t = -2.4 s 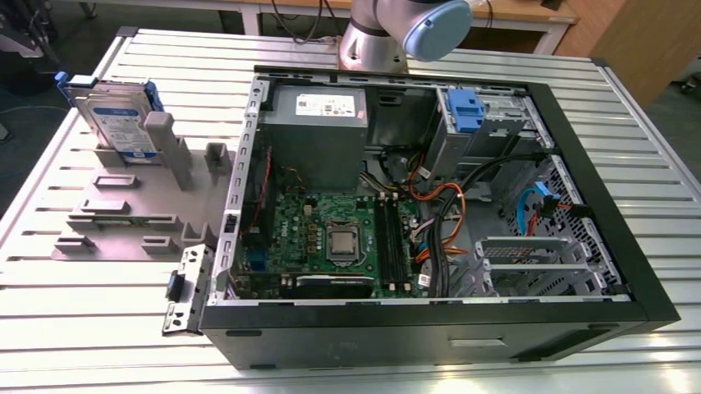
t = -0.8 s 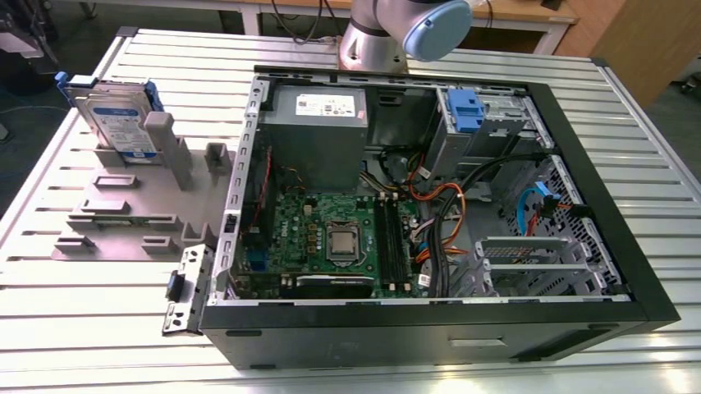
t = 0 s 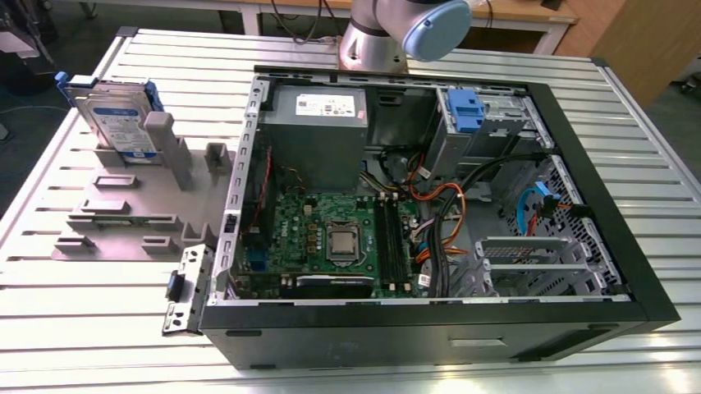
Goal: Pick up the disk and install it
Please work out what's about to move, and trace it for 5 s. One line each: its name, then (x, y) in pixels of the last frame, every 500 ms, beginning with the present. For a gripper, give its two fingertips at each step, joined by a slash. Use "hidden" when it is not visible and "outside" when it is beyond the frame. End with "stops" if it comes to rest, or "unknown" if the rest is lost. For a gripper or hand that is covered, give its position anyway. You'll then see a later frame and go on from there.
gripper: (47, 72)/(47, 72) (47, 72)/(47, 73) (47, 73)/(47, 73) (49, 73)/(49, 74) (54, 74)/(54, 74) (63, 74)/(63, 74) (65, 74)/(65, 75) (69, 75)/(69, 75) (76, 70)/(75, 77) (79, 65)/(74, 84) (84, 63)/(73, 90)

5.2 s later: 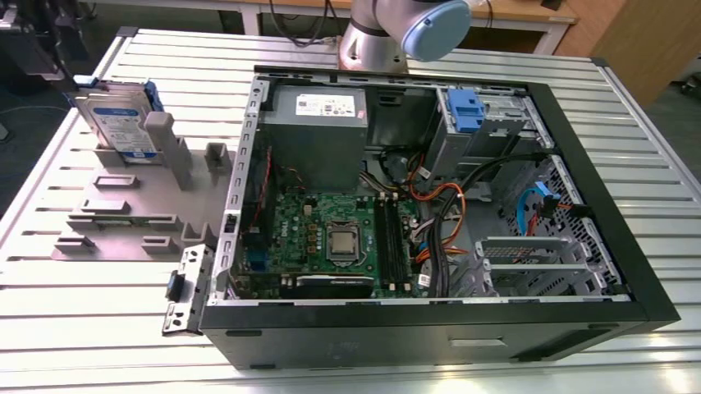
gripper: (86, 63)/(74, 93) (90, 68)/(77, 97) (90, 71)/(75, 101) (93, 75)/(78, 104) (96, 77)/(81, 106) (96, 82)/(82, 111) (95, 86)/(82, 112) (99, 89)/(89, 111) (99, 90)/(88, 112) stops

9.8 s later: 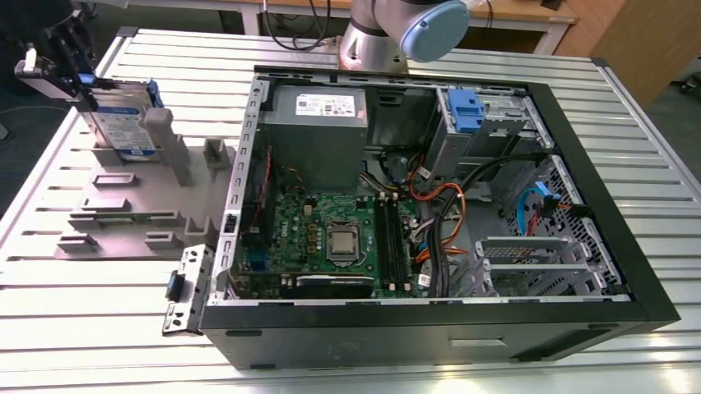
hard disk in blue caddy: (119, 118) (119, 118) (118, 118) (117, 118) (117, 118) (116, 116) (115, 115) (115, 113) (114, 110) stops
gripper: (97, 97)/(90, 111) (98, 95)/(90, 112) (98, 95)/(90, 112) (97, 97)/(91, 110) (97, 97)/(91, 110) (96, 95)/(90, 108) (94, 92)/(88, 105) (93, 89)/(86, 102) (91, 86)/(84, 99) (90, 84)/(83, 97) (88, 81)/(81, 94)

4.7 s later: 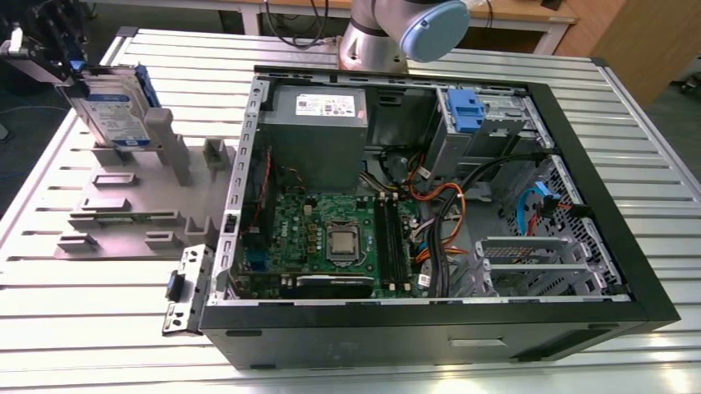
hard disk in blue caddy: (113, 107) (112, 104) (111, 101) (109, 98) (109, 97) (109, 96) (109, 95) (108, 94) stops
gripper: (89, 83)/(82, 96) (87, 79)/(80, 92) (85, 75)/(78, 89) (83, 72)/(76, 85) (82, 71)/(75, 84) (82, 70)/(74, 84) (81, 68)/(73, 81) (80, 67)/(72, 80) stops

